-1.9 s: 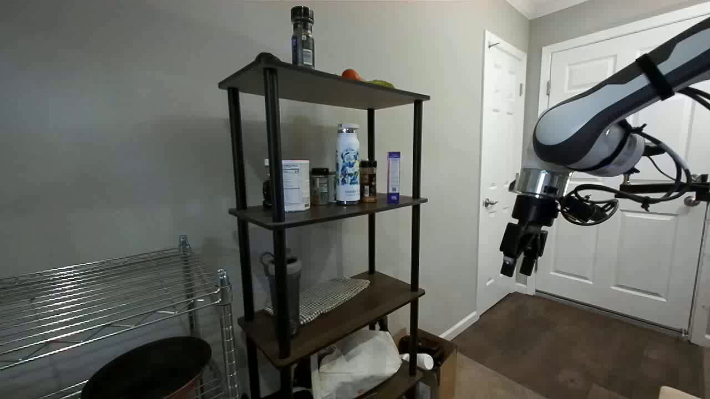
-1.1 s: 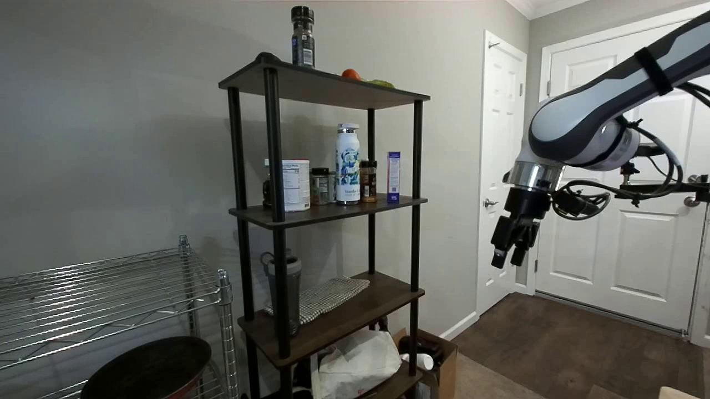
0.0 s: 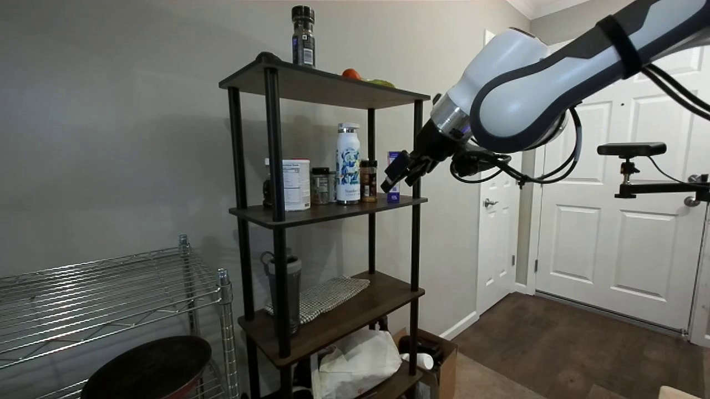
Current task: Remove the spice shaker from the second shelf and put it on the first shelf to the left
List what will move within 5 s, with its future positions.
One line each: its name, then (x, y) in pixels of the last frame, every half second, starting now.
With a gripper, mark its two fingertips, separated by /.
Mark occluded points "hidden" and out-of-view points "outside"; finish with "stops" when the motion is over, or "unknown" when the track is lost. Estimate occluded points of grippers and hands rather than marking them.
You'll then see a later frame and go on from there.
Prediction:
gripper: (407, 185)/(385, 190) (406, 185)/(383, 191) (404, 185)/(381, 189) (379, 176)/(355, 180) (355, 166)/(331, 170) (337, 160)/(312, 163) (321, 156)/(294, 158) (312, 157)/(284, 156) (318, 155)/(290, 152) (330, 160)/(302, 157) (336, 163)/(309, 158)

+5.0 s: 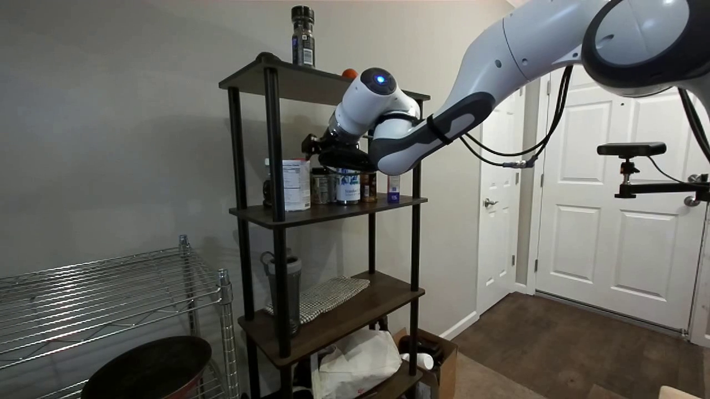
gripper: (336, 163)/(309, 158) (343, 181)/(316, 179) (341, 188)/(314, 186) (334, 186)/(307, 184) (337, 186)/(310, 184) (335, 185)/(309, 183) (331, 184)/(305, 183) (334, 183)/(308, 183) (334, 181)/(309, 181) (330, 182)/(314, 182) (330, 182)/(315, 181)

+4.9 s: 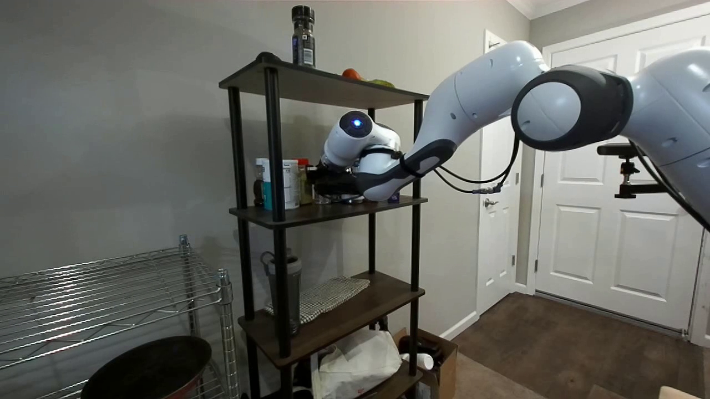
clear spice shaker with black lid: (322, 185) (325, 178) (331, 175) (339, 179) (352, 183) (365, 179) (383, 172) (392, 160) (390, 130) (380, 87) (369, 51)
gripper: (330, 182)/(315, 182) (331, 175)/(315, 174) (340, 169)/(324, 169) (347, 173)/(330, 173) (360, 179)/(344, 179) (372, 175)/(356, 175) (387, 166)/(370, 165) (400, 156)/(384, 154) (398, 126)/(381, 124) (392, 80)/(375, 76) (378, 41)/(359, 35)

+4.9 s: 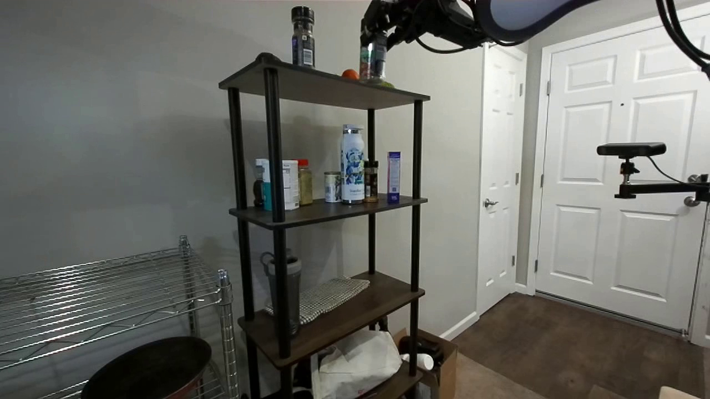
clear spice shaker with black lid: (373, 54) (358, 42) (343, 32) (334, 40) (329, 47) stops
gripper: (382, 49)/(364, 44) (368, 27)/(349, 21) (352, 24)/(332, 18) (340, 38)/(321, 32) (339, 40)/(319, 35) (336, 45)/(317, 40) (336, 48)/(317, 43) (336, 49)/(317, 44) (342, 55)/(315, 47) (347, 59)/(317, 52) (349, 59)/(318, 52)

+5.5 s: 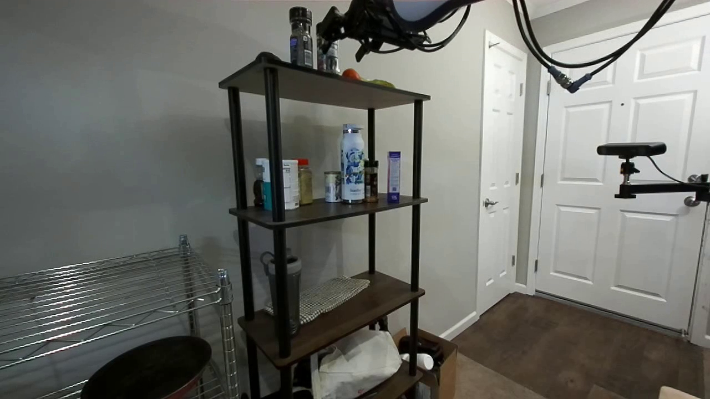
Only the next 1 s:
gripper: (356, 59)/(325, 52) (367, 80)/(337, 75) (374, 90)/(344, 84)

